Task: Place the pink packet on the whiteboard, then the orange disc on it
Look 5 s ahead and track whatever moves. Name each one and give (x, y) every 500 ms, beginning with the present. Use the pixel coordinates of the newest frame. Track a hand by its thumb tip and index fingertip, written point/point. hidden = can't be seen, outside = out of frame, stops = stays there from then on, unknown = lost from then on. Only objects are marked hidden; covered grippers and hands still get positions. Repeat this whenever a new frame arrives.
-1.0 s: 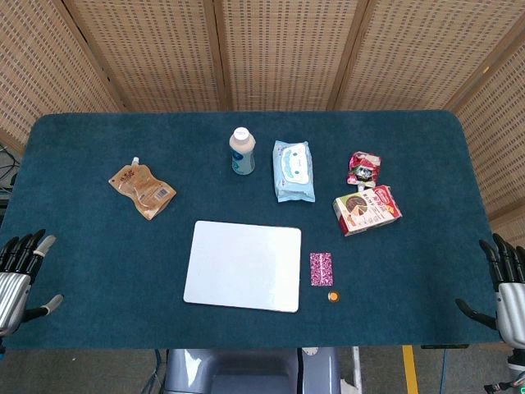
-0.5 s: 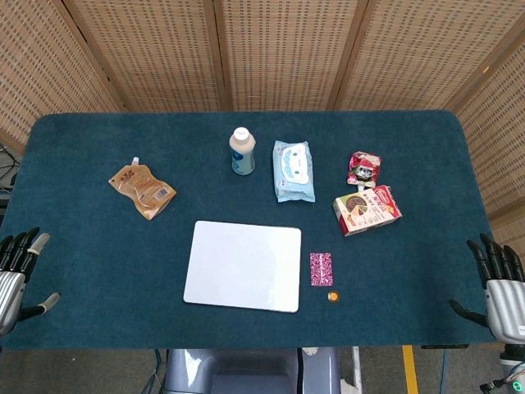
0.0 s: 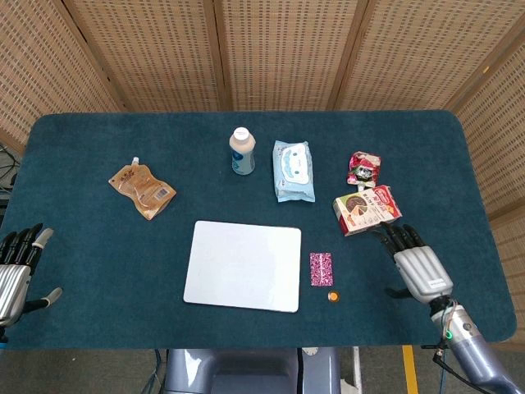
pink patterned packet: (321, 269) (321, 269) (321, 269) (321, 269) (321, 269) (321, 270) (319, 269) (302, 257) (266, 256) (249, 254) (249, 254)
right robot hand: (386, 291)/(372, 231) (343, 277)/(330, 239) (320, 269)/(308, 243) (317, 267)/(307, 246) (317, 267)/(307, 248) (319, 266)/(310, 249) (318, 265)/(309, 247) (300, 253)/(292, 234) (265, 252)/(255, 230) (260, 252)/(246, 226) (294, 260)/(278, 234)

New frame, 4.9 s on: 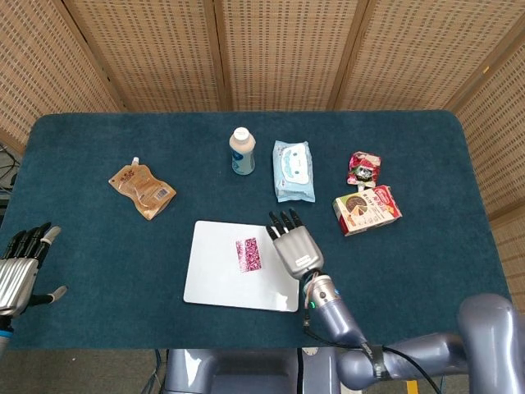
right robot hand: (283, 254)/(267, 227) (338, 282)/(321, 259) (364, 307)/(345, 281) (349, 305)/(331, 282) (335, 302)/(318, 285) (335, 301)/(319, 284) (335, 301)/(323, 284) (328, 295)/(316, 278) (292, 275)/(280, 261) (248, 258)/(238, 246) (240, 255)/(230, 243)

